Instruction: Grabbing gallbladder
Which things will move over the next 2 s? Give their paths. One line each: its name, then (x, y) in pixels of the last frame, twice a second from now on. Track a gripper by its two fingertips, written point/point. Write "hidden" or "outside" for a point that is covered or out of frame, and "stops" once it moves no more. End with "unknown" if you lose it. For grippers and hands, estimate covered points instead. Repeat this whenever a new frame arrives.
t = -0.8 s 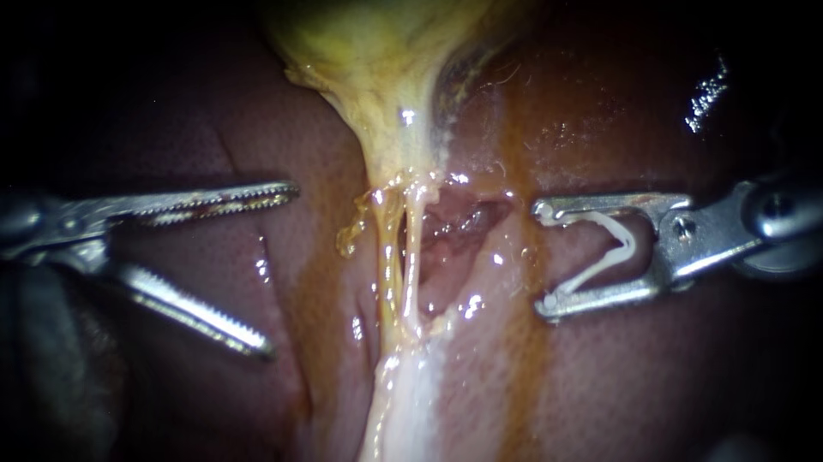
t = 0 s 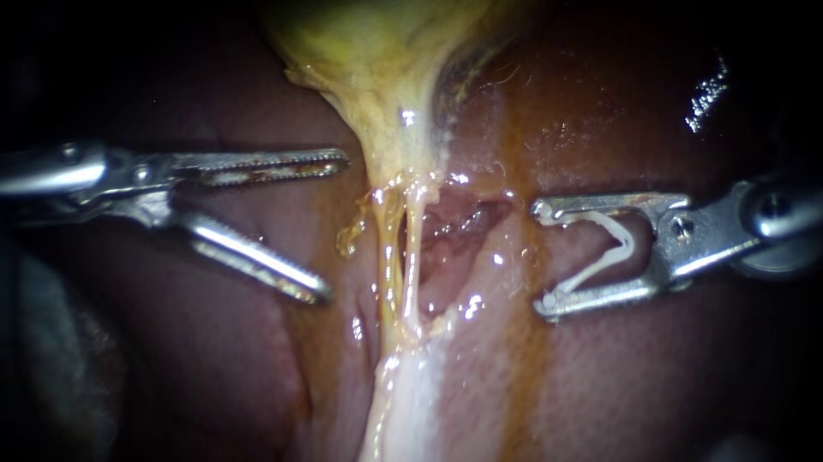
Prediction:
yellow-green gallbladder: (401, 64) (402, 65) (404, 65) (400, 63) (388, 49)
left gripper: (346, 158)/(327, 296) (363, 178)/(350, 262) (381, 198)/(374, 227) (373, 186)/(369, 204) (324, 133)/(319, 150)

